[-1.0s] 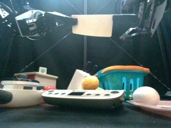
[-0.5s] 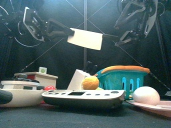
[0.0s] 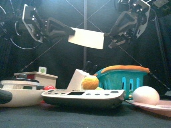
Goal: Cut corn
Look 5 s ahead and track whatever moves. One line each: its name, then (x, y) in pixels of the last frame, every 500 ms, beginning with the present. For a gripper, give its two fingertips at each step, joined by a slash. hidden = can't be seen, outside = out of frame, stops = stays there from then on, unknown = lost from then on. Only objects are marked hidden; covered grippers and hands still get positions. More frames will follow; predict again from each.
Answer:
toy cleaver with black handle: (91, 38) (93, 48) (92, 46) (91, 45) (91, 49) (90, 56) (90, 62) (90, 64) (90, 65) (90, 67) (89, 72)
left gripper: (75, 33)/(74, 33) (77, 41)/(76, 42) (77, 40)/(75, 41) (76, 39)/(74, 40) (76, 43)/(74, 44) (75, 50)/(74, 51) (74, 56)/(73, 56) (74, 58)/(73, 58) (74, 58)/(73, 59) (74, 61)/(73, 62) (73, 66)/(72, 66)
right gripper: (111, 37)/(110, 47) (111, 32)/(111, 44) (113, 39)/(111, 49) (115, 45)/(111, 54) (113, 52)/(111, 54) (112, 59)/(111, 59) (112, 66)/(111, 65) (112, 68)/(111, 67) (112, 69)/(111, 68) (113, 71)/(111, 70) (112, 75)/(111, 74)

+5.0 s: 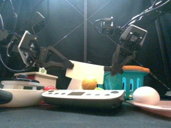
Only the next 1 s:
toy cleaver with black handle: (89, 72) (89, 74) (89, 78)
left gripper: (73, 66)/(72, 66) (74, 69)/(72, 69) (73, 74)/(71, 73)
right gripper: (112, 75)/(111, 74) (113, 77)/(111, 76) (113, 79)/(112, 78)

